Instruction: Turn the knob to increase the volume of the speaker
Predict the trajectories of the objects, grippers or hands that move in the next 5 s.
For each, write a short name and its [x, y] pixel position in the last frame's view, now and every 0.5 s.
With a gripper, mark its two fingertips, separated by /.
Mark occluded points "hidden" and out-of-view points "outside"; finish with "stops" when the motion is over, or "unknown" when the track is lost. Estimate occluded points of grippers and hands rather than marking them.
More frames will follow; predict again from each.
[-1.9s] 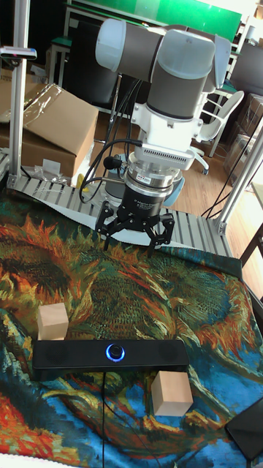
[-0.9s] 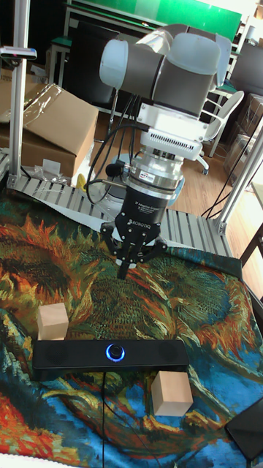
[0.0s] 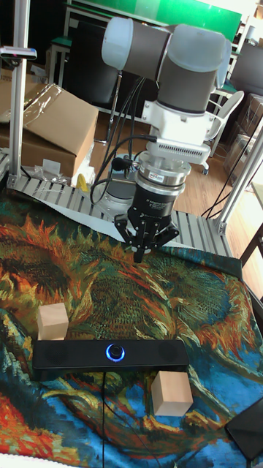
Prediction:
black two-finger gripper: [136, 262]/[140, 263] [135, 273]/[139, 273] [135, 285]/[139, 286] [137, 291]/[142, 291] [141, 295]/[145, 296] [142, 297]/[146, 297] [138, 301]/[142, 301] [134, 307]/[141, 306] [127, 312]/[149, 310] [116, 310]/[159, 307] [117, 317]/[154, 313]

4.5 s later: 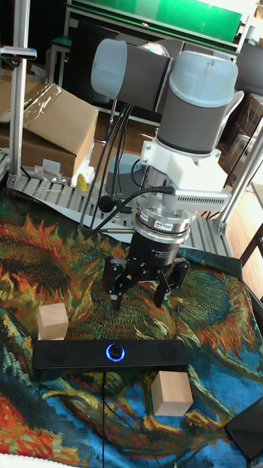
black two-finger gripper: [116, 310]/[159, 307] [117, 317]/[154, 313] [117, 323]/[150, 320] [116, 324]/[147, 322] [114, 328]/[145, 325] [111, 334]/[141, 331] [109, 337]/[137, 334] [108, 340]/[134, 337] [107, 345]/[132, 342] [107, 350]/[130, 347] [107, 354]/[128, 351]

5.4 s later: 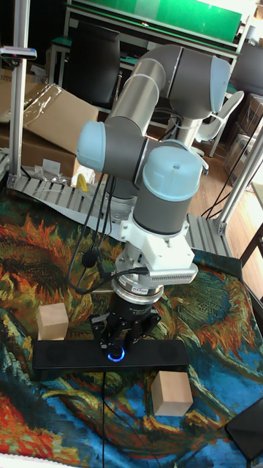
black two-finger gripper: [106, 355]/[127, 351] [108, 356]/[123, 350] [110, 357]/[121, 349] [111, 358]/[121, 348] [112, 358]/[120, 347] [113, 359]/[118, 347] [115, 359]/[119, 348] [115, 358]/[119, 347] [114, 357]/[117, 346] [115, 357]/[117, 346] [119, 358]/[119, 347]

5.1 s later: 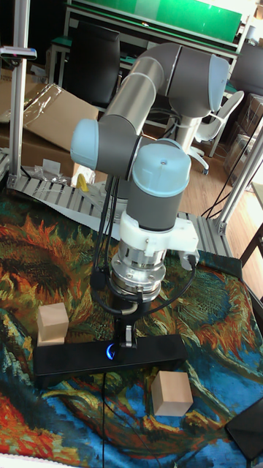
black two-finger gripper: [119, 359]/[120, 347] [119, 361]/[119, 350] [118, 361]/[118, 349] [117, 359]/[118, 348] [117, 358]/[117, 347] [115, 357]/[116, 346] [113, 357]/[115, 345] [112, 356]/[115, 344] [112, 355]/[117, 344] [114, 354]/[118, 344] [115, 354]/[119, 344]

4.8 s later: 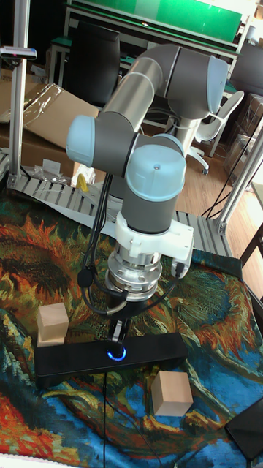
black two-finger gripper: [115, 354]/[119, 343] [114, 355]/[118, 344] [114, 356]/[118, 345] [114, 357]/[118, 346] [114, 357]/[118, 346] [115, 357]/[119, 347] [115, 358]/[119, 347] [115, 359]/[119, 348] [115, 360]/[120, 349] [115, 361]/[121, 351] [115, 363]/[121, 353]

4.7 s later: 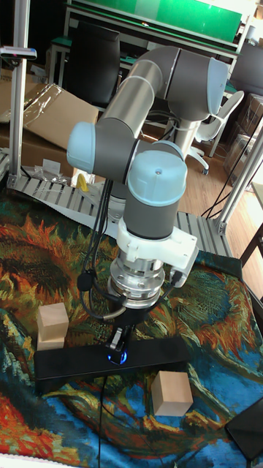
black soundbar speaker with blue-lit knob: [112, 361] [113, 363] [113, 365] [113, 367] [110, 369] [108, 372] [108, 372] [108, 372] [108, 372] [110, 373] [111, 373]
black two-finger gripper: [115, 362]/[121, 351] [115, 363]/[122, 354] [114, 365]/[123, 356] [113, 367]/[123, 358] [111, 368]/[122, 361] [108, 369]/[120, 363] [108, 368]/[121, 364] [107, 368]/[122, 365] [107, 368]/[123, 366] [109, 367]/[125, 367] [111, 367]/[127, 368]

